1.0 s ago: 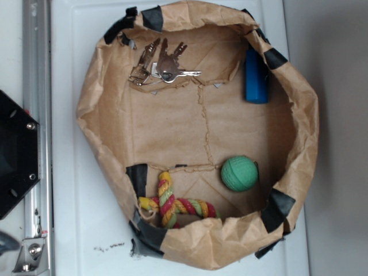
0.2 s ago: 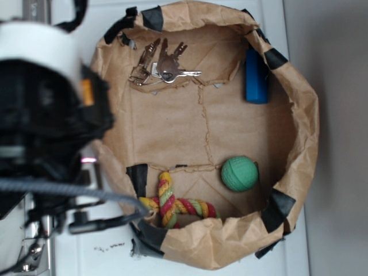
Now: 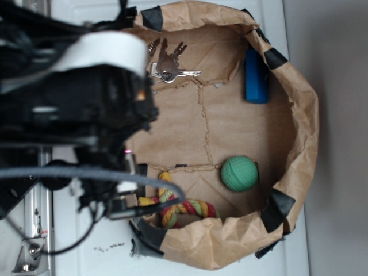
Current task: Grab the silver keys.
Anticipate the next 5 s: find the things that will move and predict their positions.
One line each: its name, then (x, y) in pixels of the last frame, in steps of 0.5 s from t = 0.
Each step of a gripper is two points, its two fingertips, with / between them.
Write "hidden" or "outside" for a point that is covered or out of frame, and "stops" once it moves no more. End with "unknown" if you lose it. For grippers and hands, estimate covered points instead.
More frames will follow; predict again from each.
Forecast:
black robot gripper: (125, 198)/(118, 43) (173, 171)/(168, 40) (179, 169)/(175, 40) (175, 164)/(173, 39) (171, 160)/(171, 37) (173, 146)/(172, 41) (164, 149)/(163, 48) (158, 149)/(161, 53) (167, 141)/(175, 53) (171, 138)/(180, 53) (173, 118)/(179, 72)

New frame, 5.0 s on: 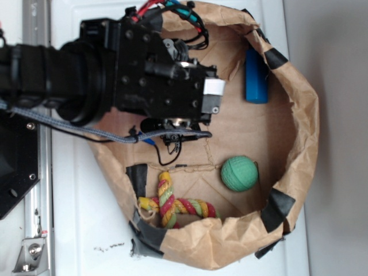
black robot gripper: (173, 118)/(179, 72) (175, 99)/(177, 90) (178, 98)/(181, 82) (178, 106)/(182, 73) (177, 114)/(184, 64) (168, 127)/(181, 51) (163, 130)/(177, 52) (167, 111)/(173, 75) (168, 99)/(171, 90) (177, 96)/(179, 87) (194, 90)/(197, 81)

